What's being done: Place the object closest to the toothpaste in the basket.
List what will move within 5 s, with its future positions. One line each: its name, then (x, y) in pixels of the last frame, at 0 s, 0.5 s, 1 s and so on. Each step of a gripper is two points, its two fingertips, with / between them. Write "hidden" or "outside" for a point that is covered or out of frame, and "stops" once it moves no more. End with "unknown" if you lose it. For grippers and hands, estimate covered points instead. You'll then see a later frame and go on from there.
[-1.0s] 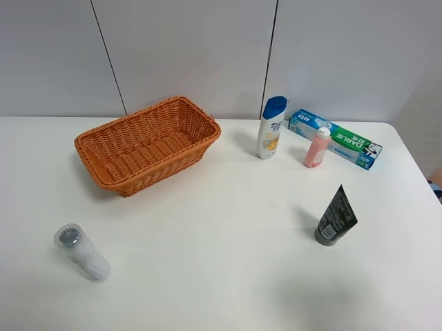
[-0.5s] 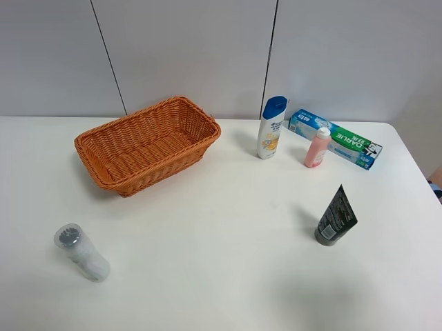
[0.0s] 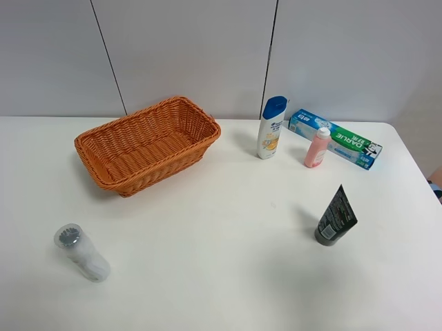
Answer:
pink bottle with white cap: (318, 148) (318, 148) (318, 148) (318, 148) (318, 148) (318, 148) (324, 126) (323, 98) (247, 102) (178, 106) (169, 119)
black robot gripper: outside outside (316, 117)/(363, 134) (311, 124)/(353, 141) (305, 132)/(340, 149) (299, 140)/(327, 157) (309, 123)/(330, 135) (313, 98)/(329, 106) (236, 101)/(250, 109) (169, 104)/(181, 112) outside

